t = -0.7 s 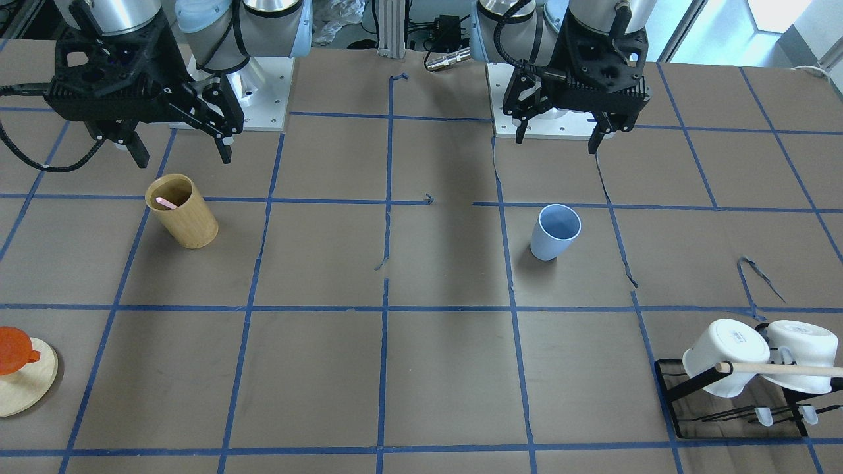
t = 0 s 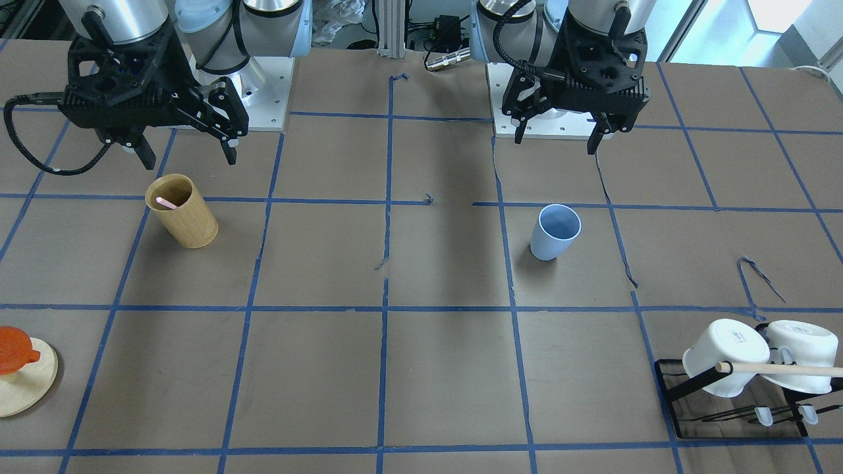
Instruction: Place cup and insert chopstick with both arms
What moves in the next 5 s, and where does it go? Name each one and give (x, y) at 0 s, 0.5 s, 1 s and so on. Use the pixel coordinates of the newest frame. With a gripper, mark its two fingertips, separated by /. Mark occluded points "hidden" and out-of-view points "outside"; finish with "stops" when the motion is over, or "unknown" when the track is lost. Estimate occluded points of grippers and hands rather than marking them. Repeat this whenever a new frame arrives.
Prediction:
light blue cup: (555, 232) (555, 232) (555, 232) (555, 232) (555, 232) (554, 232) (554, 235) (552, 239) (518, 267) (463, 282) (406, 295)
robot's left gripper: (587, 149)/(521, 140) (587, 149)/(521, 139) (586, 150)/(520, 140) (585, 160)/(521, 151) (569, 198)/(516, 193) (557, 225)/(513, 221) (547, 230)/(523, 228) (537, 236)/(535, 236) (505, 263)/(502, 264) (415, 283)/(413, 284) (373, 290)/(371, 291)
robot's right gripper: (230, 161)/(156, 165) (230, 161)/(156, 165) (228, 162)/(154, 165) (228, 162)/(154, 165) (227, 162)/(154, 165) (208, 163)/(135, 162) (192, 182)/(127, 183) (192, 197)/(132, 200) (197, 197)/(140, 199) (186, 201)/(149, 203) (177, 204)/(158, 204)

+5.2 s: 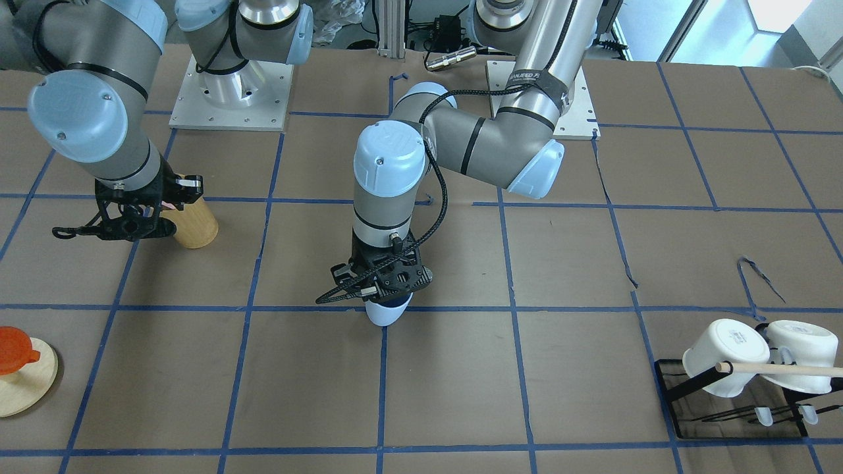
pink chopstick: (182, 216) (182, 215) (185, 209) (206, 209) (227, 209) (294, 227) (360, 251) (367, 262) (375, 273) (370, 272) (366, 271)
robot's left gripper: (379, 292)/(368, 296) (414, 286)/(365, 297) (466, 218)/(406, 225) (539, 171)/(475, 167) (582, 156)/(516, 147) (602, 147)/(535, 140) stops
robot's right gripper: (180, 204)/(161, 205) (177, 203)/(171, 204) (166, 194)/(159, 194) (131, 161)/(123, 162) (192, 175)/(183, 176) (315, 232)/(308, 233) (370, 241)/(363, 242) (377, 251)/(371, 252) (377, 260)/(371, 261) (383, 268)/(368, 270) (348, 256)/(286, 258)

